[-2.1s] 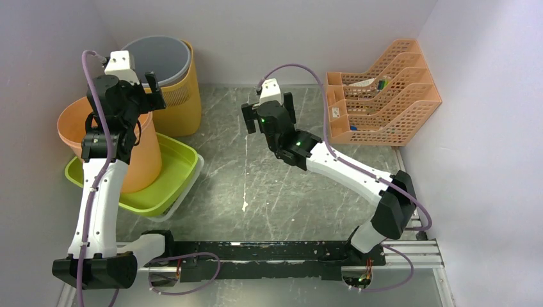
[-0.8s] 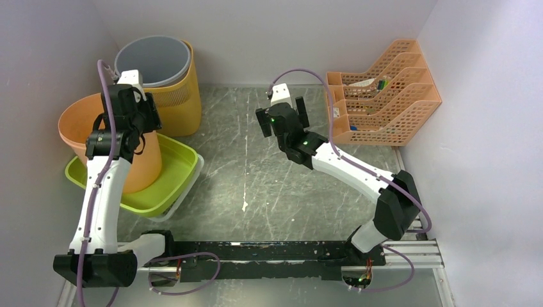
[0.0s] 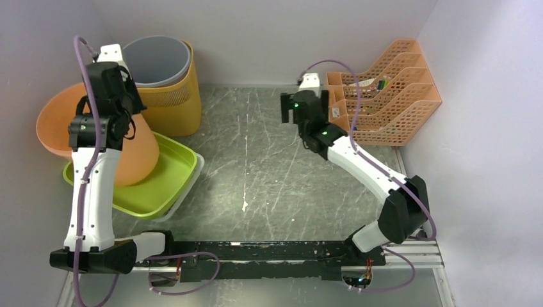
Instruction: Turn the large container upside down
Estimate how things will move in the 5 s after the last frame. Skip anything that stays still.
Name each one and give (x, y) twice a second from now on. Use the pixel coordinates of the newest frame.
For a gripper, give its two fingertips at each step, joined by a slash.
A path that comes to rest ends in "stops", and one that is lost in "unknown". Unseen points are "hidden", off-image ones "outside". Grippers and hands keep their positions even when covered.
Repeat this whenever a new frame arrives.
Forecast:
orange bucket: (99, 134) (122, 103) (187, 95) (232, 106) (222, 128) (224, 130) (224, 130) (225, 131) (227, 132) (229, 132) (232, 129)
robot's left gripper: (133, 97)/(133, 97) (137, 70)/(137, 70) (203, 76)/(203, 76) (256, 97)/(256, 97) (251, 113)/(256, 115) (235, 89)/(260, 98) (152, 89)/(185, 83) (152, 101)/(185, 95) stops
robot's right gripper: (289, 107)/(316, 106) (319, 104)/(345, 109) (327, 106)/(352, 114) (327, 107)/(352, 114) (328, 110)/(352, 117) (324, 106)/(349, 112) (242, 103)/(267, 90) (202, 136)/(219, 116) (199, 137)/(215, 117) (203, 122)/(223, 104) (196, 144)/(211, 125)

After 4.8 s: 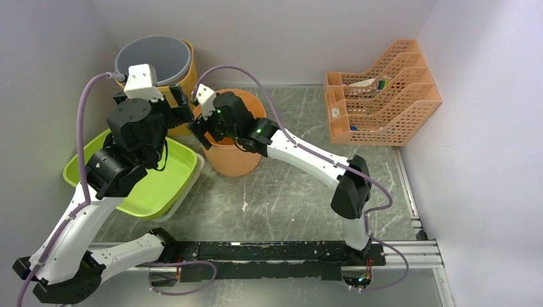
orange bucket: (230, 132) (235, 122) (239, 117) (225, 120) (236, 125) (254, 115) (265, 110) (264, 115) (265, 118) stops
robot's left gripper: (152, 100)/(185, 95) (147, 100)/(180, 95) (143, 98)/(177, 93) (139, 92)/(173, 86) (145, 90)/(180, 85) (150, 89)/(184, 85) (155, 93)/(188, 89) (163, 96)/(196, 93) (169, 97)/(201, 95) (173, 102)/(204, 101) (170, 106)/(201, 103)
robot's right gripper: (196, 136)/(212, 117) (203, 141)/(209, 134) (230, 113)/(232, 112) (236, 105)/(236, 105) (258, 112)/(258, 113) (287, 107)/(286, 108) (301, 113)/(300, 116) (297, 129)/(297, 132) (298, 134)/(299, 138) (307, 122)/(311, 126) (281, 72)/(290, 71)

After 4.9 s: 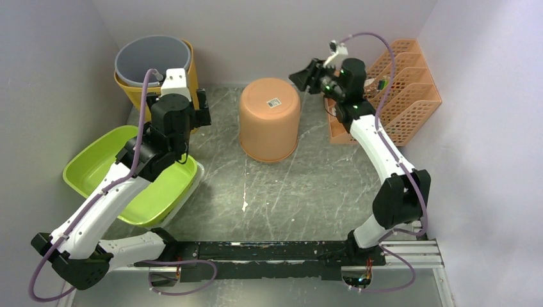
orange bucket: (269, 120) (269, 120) (269, 120) (294, 132) (336, 164) (355, 177) (355, 176) (361, 176) (395, 176) (401, 178) (402, 178)
robot's left gripper: (171, 106)/(201, 103) (167, 108)/(198, 105) (170, 114)/(200, 112) (173, 116)/(203, 114) (177, 119)/(206, 118) (182, 122)/(211, 122) (184, 123)/(212, 123) (183, 127)/(211, 127) (180, 130)/(208, 129) (179, 131)/(207, 130) (170, 83)/(201, 83)
robot's right gripper: (291, 76)/(300, 76) (245, 80)/(254, 77) (238, 88)/(248, 82) (263, 96)/(275, 91) (320, 118)/(333, 118) (303, 113)/(321, 111) (273, 148)/(290, 143) (298, 169)/(315, 169) (336, 155)/(352, 162) (335, 148)/(351, 155) (304, 111)/(322, 116)

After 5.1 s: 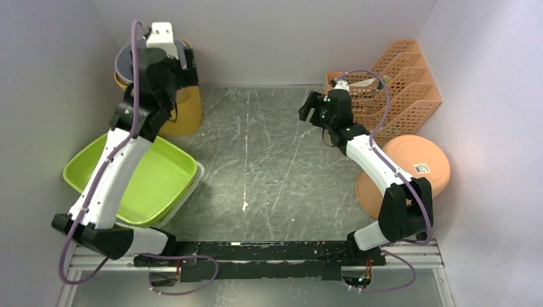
large grey bin: (159, 80) (159, 80) (159, 80) (159, 80) (155, 80) (130, 74) (95, 42) (138, 50) (213, 81) (253, 128) (288, 158)
yellow mesh basket: (162, 90) (162, 90) (162, 90) (162, 90) (159, 90) (148, 91) (157, 88) stops
robot's left gripper: (158, 66)/(190, 65) (166, 66)/(191, 72) (162, 66)/(186, 73) (160, 67)/(182, 74) (173, 72)/(182, 76) (169, 71)/(169, 71) (125, 30)/(126, 30) (152, 53)/(153, 54) (185, 85)/(185, 85) (226, 120)/(226, 120) (273, 144)/(273, 144)
robot's right gripper: (300, 110)/(318, 115) (288, 108)/(306, 110) (288, 109)/(306, 111) (286, 113)/(304, 114) (285, 114)/(303, 116) (285, 116)/(303, 118) (286, 119)/(304, 121) (318, 103)/(336, 108) (323, 96)/(342, 102) (331, 81)/(349, 87) (333, 81)/(352, 88)

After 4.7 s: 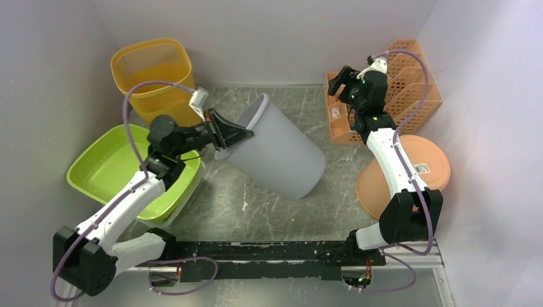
large grey bin: (271, 148) (304, 167) (320, 180) (306, 175) (292, 165) (299, 169) (301, 172) (291, 165) (289, 161) (294, 160) (300, 160)
robot's left gripper: (252, 132)/(252, 132) (289, 152)/(289, 152) (300, 164)/(300, 164) (274, 150)/(274, 150) (259, 146)/(259, 146) (275, 141)/(275, 142) (284, 149)/(284, 149) (259, 140)/(259, 140) (256, 128)/(260, 129) (271, 144)/(271, 144) (277, 146)/(277, 146)
robot's right gripper: (331, 81)/(350, 88) (334, 81)/(353, 87) (334, 83)/(352, 89) (333, 82)/(352, 89) (331, 86)/(349, 92) (330, 86)/(348, 93) (330, 87)/(348, 94) (329, 90)/(346, 96) (328, 93)/(346, 99) stops

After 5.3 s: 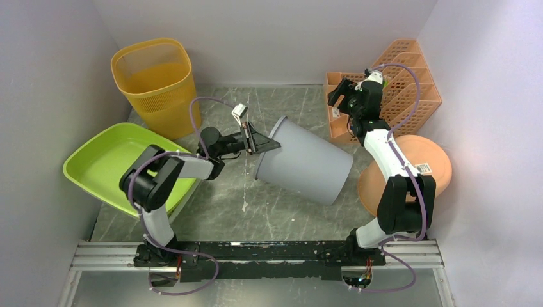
large grey bin: (303, 160) (312, 167) (315, 167) (297, 149) (288, 143) (292, 142) (307, 152) (291, 133) (281, 124) (271, 121) (260, 114)
robot's left gripper: (280, 146)/(280, 146) (293, 146)/(293, 146) (290, 149)/(290, 149) (263, 140)/(262, 139) (258, 131)/(258, 131) (272, 135)/(272, 135) (280, 140)/(280, 140) (260, 130)/(261, 129) (251, 129)/(252, 129) (240, 133)/(240, 132) (230, 125)/(230, 124)
robot's right gripper: (330, 94)/(348, 101) (331, 95)/(348, 102) (331, 95)/(348, 102) (331, 96)/(349, 103) (330, 96)/(348, 103) (336, 96)/(353, 103) (341, 93)/(357, 101) (340, 91)/(356, 100) (340, 92)/(355, 101) (334, 108)/(350, 116) (333, 107)/(348, 115)

